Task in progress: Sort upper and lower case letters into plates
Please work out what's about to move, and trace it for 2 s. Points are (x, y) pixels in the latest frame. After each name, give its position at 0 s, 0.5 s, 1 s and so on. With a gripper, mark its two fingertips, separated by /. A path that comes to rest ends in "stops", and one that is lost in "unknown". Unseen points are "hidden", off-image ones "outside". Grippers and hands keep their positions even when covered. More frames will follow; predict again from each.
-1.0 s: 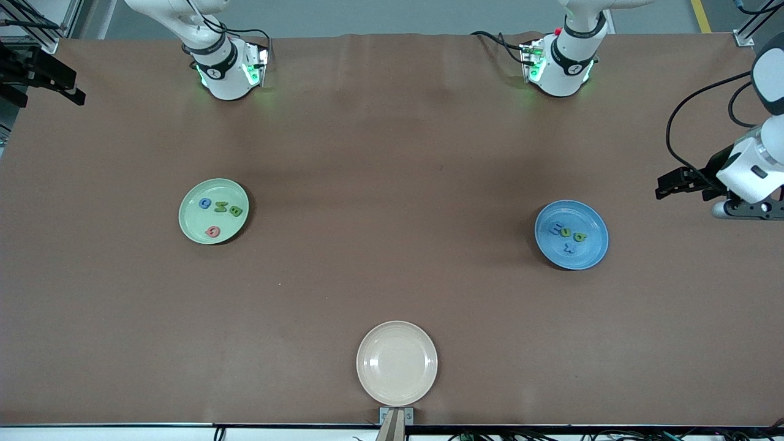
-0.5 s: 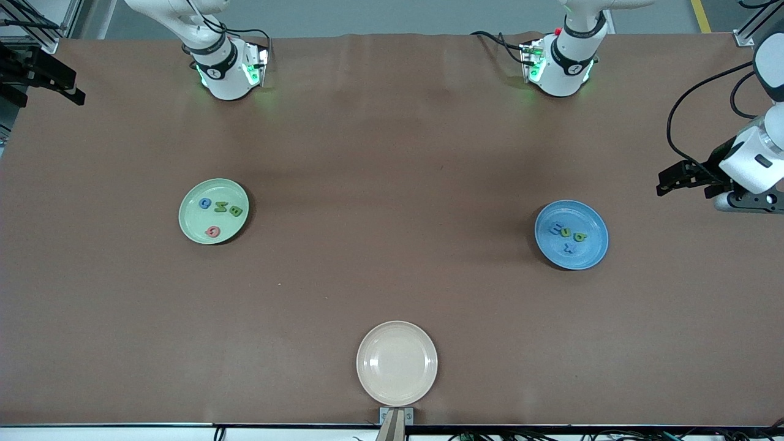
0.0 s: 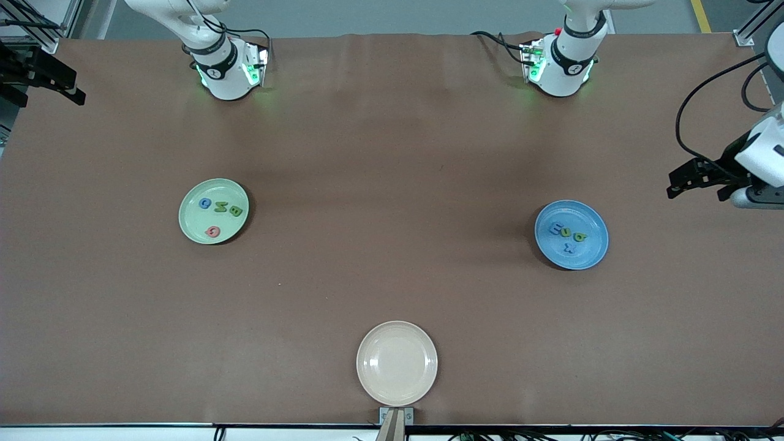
robot's left gripper: (671, 196)/(718, 198) (698, 183)/(751, 186) (701, 167)/(757, 167) (701, 165)/(756, 165) (694, 163)/(750, 165)

